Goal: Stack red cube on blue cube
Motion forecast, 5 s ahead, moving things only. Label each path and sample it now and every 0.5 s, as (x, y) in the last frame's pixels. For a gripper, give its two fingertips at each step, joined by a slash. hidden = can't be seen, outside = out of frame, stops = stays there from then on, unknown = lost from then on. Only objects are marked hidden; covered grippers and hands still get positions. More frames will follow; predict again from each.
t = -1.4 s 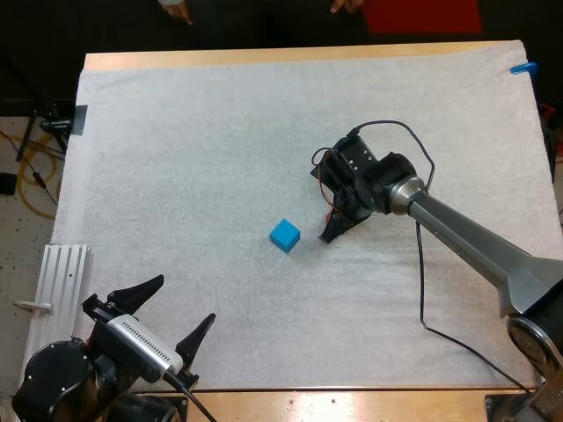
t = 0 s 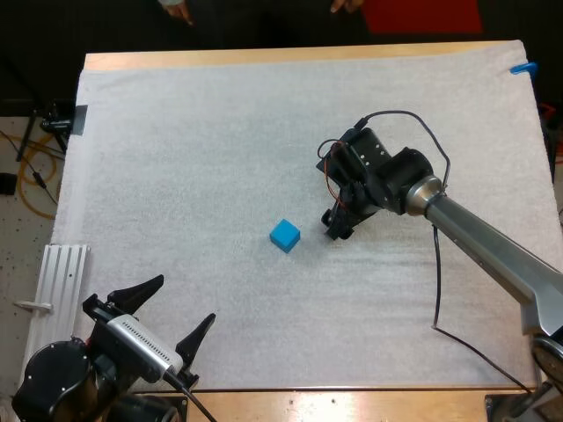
red cube: hidden hidden (341, 215) (333, 212) (293, 230) (279, 235) (287, 224) stops
robot's left gripper: (162, 285)/(208, 317) (162, 285)/(208, 317) (162, 285)/(208, 317) (163, 286)/(208, 317) (163, 295)/(208, 325) (164, 295)/(208, 325) (164, 296)/(208, 326) (164, 296)/(208, 326) (164, 296)/(208, 326) (166, 292)/(210, 321) (184, 233)/(230, 257)
robot's right gripper: (336, 220)/(354, 178) (338, 223)/(353, 187) (339, 229)/(353, 198) (331, 208)/(340, 187) (292, 232)/(296, 208) (274, 237)/(277, 214) (288, 231)/(296, 210) (284, 236)/(291, 215) (280, 245)/(294, 206) (277, 206)/(296, 163) (400, 136)/(440, 104)

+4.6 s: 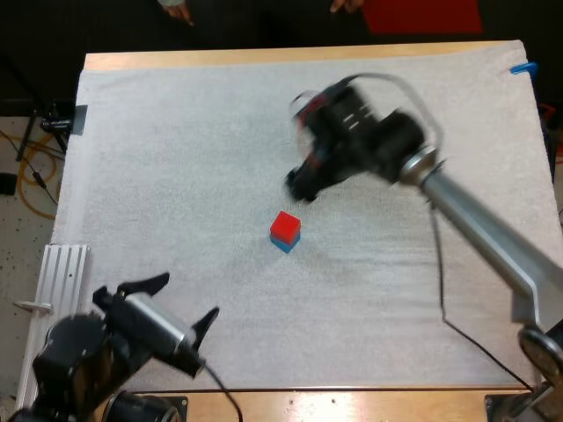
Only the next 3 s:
robot's left gripper: (169, 283)/(214, 310) (187, 226)/(233, 249) (135, 204)/(185, 211) (120, 267)/(176, 286) (113, 311)/(170, 326) (133, 303)/(183, 313) (132, 298)/(183, 308)
robot's right gripper: (293, 184)/(316, 143) (432, 138)/(478, 109) (503, 189)/(561, 162) (519, 244)/outside (509, 294)/outside (488, 308)/(547, 284) (488, 308)/(546, 285)

